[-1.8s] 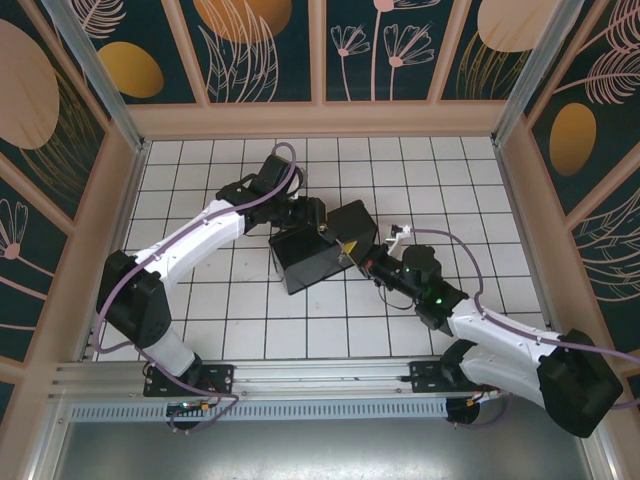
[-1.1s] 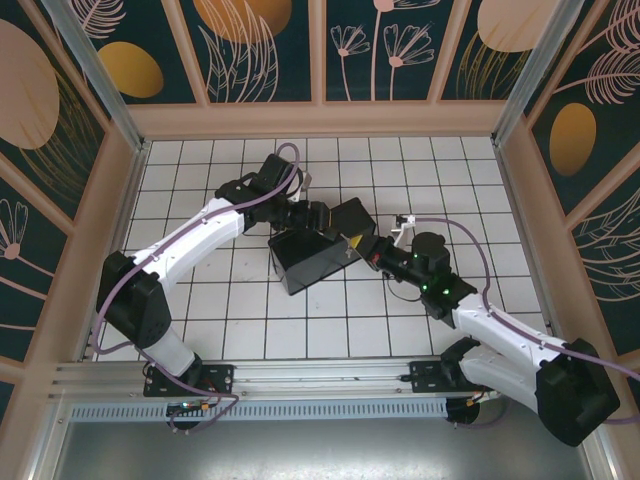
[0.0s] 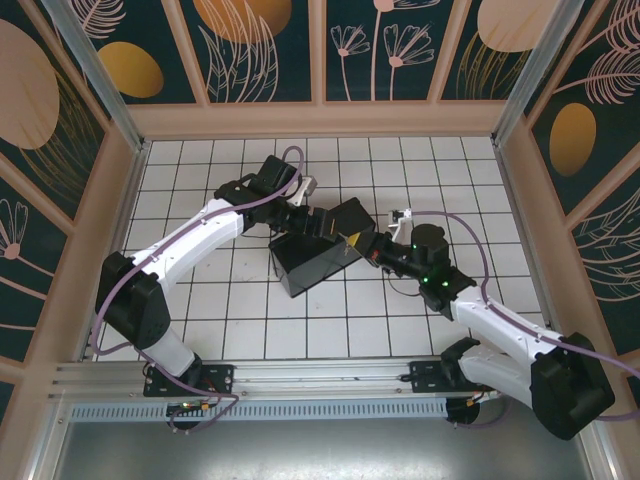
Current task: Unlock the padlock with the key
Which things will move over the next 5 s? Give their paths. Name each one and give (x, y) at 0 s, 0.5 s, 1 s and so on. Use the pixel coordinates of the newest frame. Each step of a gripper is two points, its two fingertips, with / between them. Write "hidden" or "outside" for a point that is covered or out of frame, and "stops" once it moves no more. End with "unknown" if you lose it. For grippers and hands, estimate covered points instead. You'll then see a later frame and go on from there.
robot's left gripper: (303, 226)/(329, 229) (303, 226)/(329, 228) (304, 226)/(329, 228) (304, 226)/(329, 229) (304, 226)/(329, 229) (304, 226)/(329, 228) (304, 226)/(329, 229) (305, 222)/(327, 227) (296, 218)/(318, 224) (293, 212)/(318, 217) (292, 209)/(316, 214)

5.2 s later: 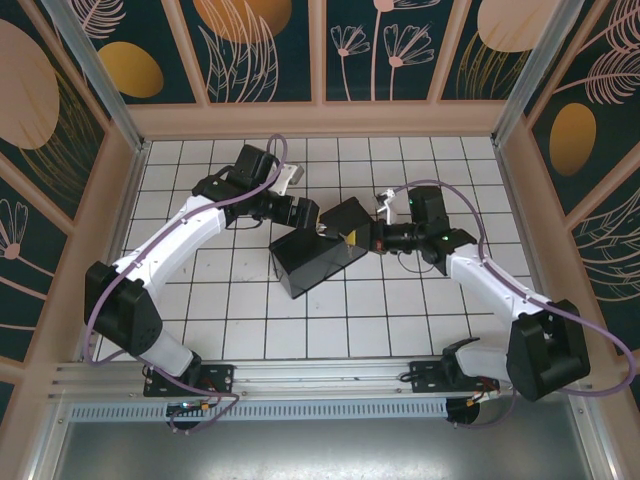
black padlock: (328, 231) (319, 233) (319, 233) (319, 233) (319, 234) stops
silver keys on a ring: (347, 239) (336, 247) (336, 247) (352, 240) (361, 235) (362, 235) (356, 241) (349, 251) (344, 260) (343, 260) (338, 255)
robot's left gripper: (291, 210)/(316, 216) (289, 210)/(314, 215) (284, 210)/(311, 215) (295, 201)/(324, 214) (297, 203)/(324, 218) (301, 213)/(326, 229) (298, 216)/(322, 233) (285, 198)/(316, 206) (267, 201)/(301, 198) (255, 201)/(288, 194) (261, 202)/(293, 196)
robot's right gripper: (349, 240)/(349, 240) (339, 247)/(339, 247) (339, 247)/(339, 247) (362, 235)/(362, 235) (365, 234)/(365, 234) (365, 234)/(365, 234) (358, 242)/(358, 242) (351, 250)/(351, 250) (346, 273)/(346, 273) (350, 264)/(350, 264) (344, 257)/(344, 257)

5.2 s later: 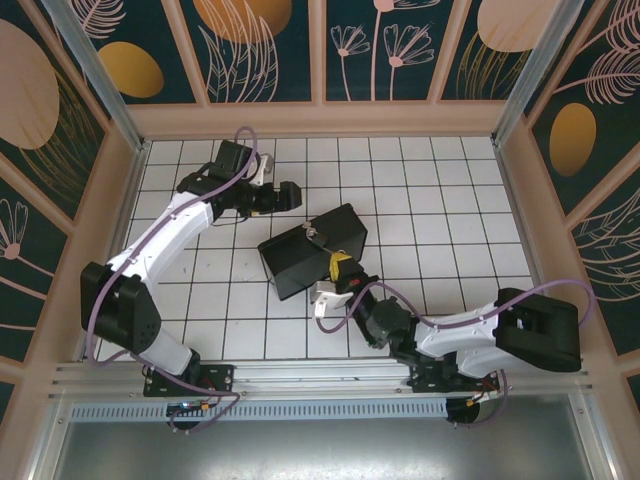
robot's left gripper: (268, 205)/(298, 200) (277, 193)/(306, 189) (284, 195)/(311, 191) (290, 206)/(314, 204) (291, 207)/(315, 206) (293, 209)/(317, 208) (293, 210)/(317, 209) (297, 213)/(319, 214) (293, 222)/(316, 223) (296, 225)/(319, 229) (297, 225)/(319, 229)

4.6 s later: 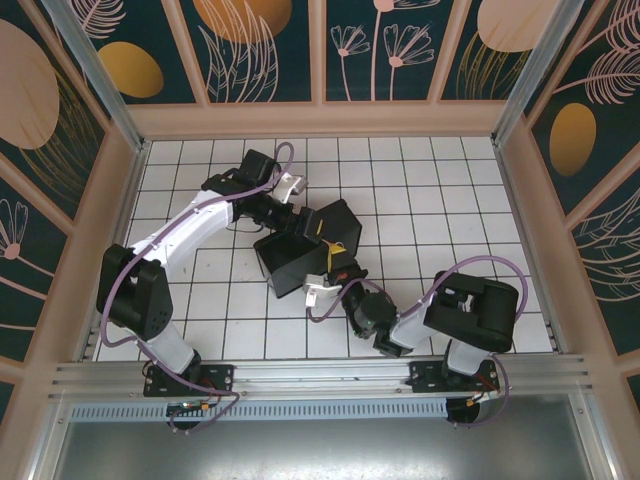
silver keys on a ring: (332, 244) (333, 241) (334, 242) (333, 242) (332, 241) (330, 239) (329, 239) (326, 240) (321, 239) (316, 239) (333, 226)
robot's right gripper: (334, 246)/(334, 246) (336, 244)/(336, 244) (337, 245)/(337, 245) (334, 245)/(334, 245) (334, 243)/(334, 243) (333, 242)/(333, 242) (330, 242)/(330, 242) (328, 243)/(328, 243) (322, 241)/(322, 241) (308, 243)/(308, 243) (332, 231)/(332, 231)

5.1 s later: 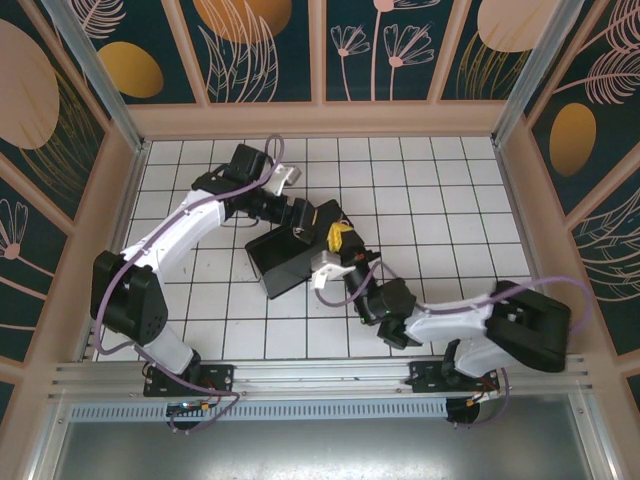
silver keys on a ring: (337, 224) (398, 169) (373, 217) (364, 225) (358, 226) (354, 226) (352, 226) (349, 220) (344, 213) (339, 208) (341, 206)
robot's left gripper: (292, 215)/(314, 218) (298, 185)/(319, 187) (325, 213)/(335, 213) (344, 227)/(350, 225) (343, 231)/(350, 229) (344, 230)/(349, 228) (345, 229)/(348, 229) (346, 229)/(346, 229) (331, 202)/(332, 203) (328, 201)/(328, 202) (335, 203)/(335, 204)
robot's right gripper: (336, 224)/(337, 224) (403, 165)/(403, 165) (375, 211)/(375, 211) (366, 220)/(366, 220) (363, 219)/(363, 219) (357, 220)/(357, 220) (355, 220)/(355, 220) (356, 219)/(357, 222) (380, 195)/(381, 202) (359, 198)/(360, 205) (349, 199)/(349, 206)

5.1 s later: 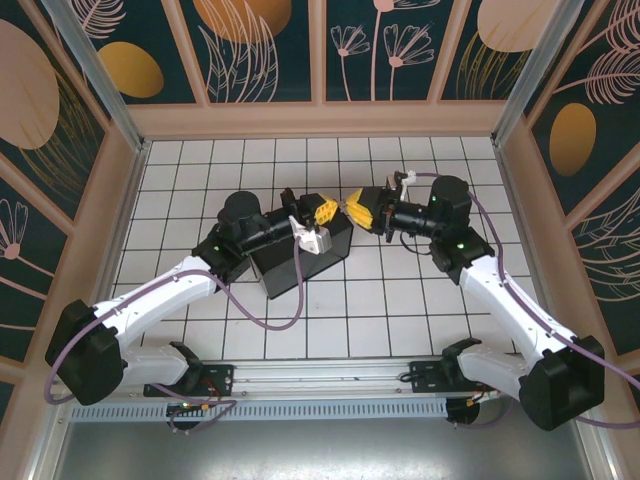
silver keys on a ring: (341, 206) (343, 208) (344, 209) (348, 210) (355, 211) (350, 248) (340, 253) (328, 243) (328, 241) (331, 247) (332, 251)
robot's left gripper: (335, 202)/(336, 203) (336, 204)/(337, 205) (340, 208)/(340, 209) (340, 207)/(340, 208) (337, 202)/(338, 212) (300, 177)/(316, 190) (277, 211)/(295, 216) (281, 222)/(295, 224) stops
robot's right gripper: (348, 201)/(348, 208) (351, 201)/(351, 207) (349, 205)/(350, 208) (348, 206)/(348, 207) (360, 210)/(360, 210) (360, 243)/(360, 243) (347, 251)/(347, 251) (335, 240)/(335, 240) (336, 238)/(336, 238) (339, 247)/(339, 247) (338, 247)/(338, 247)

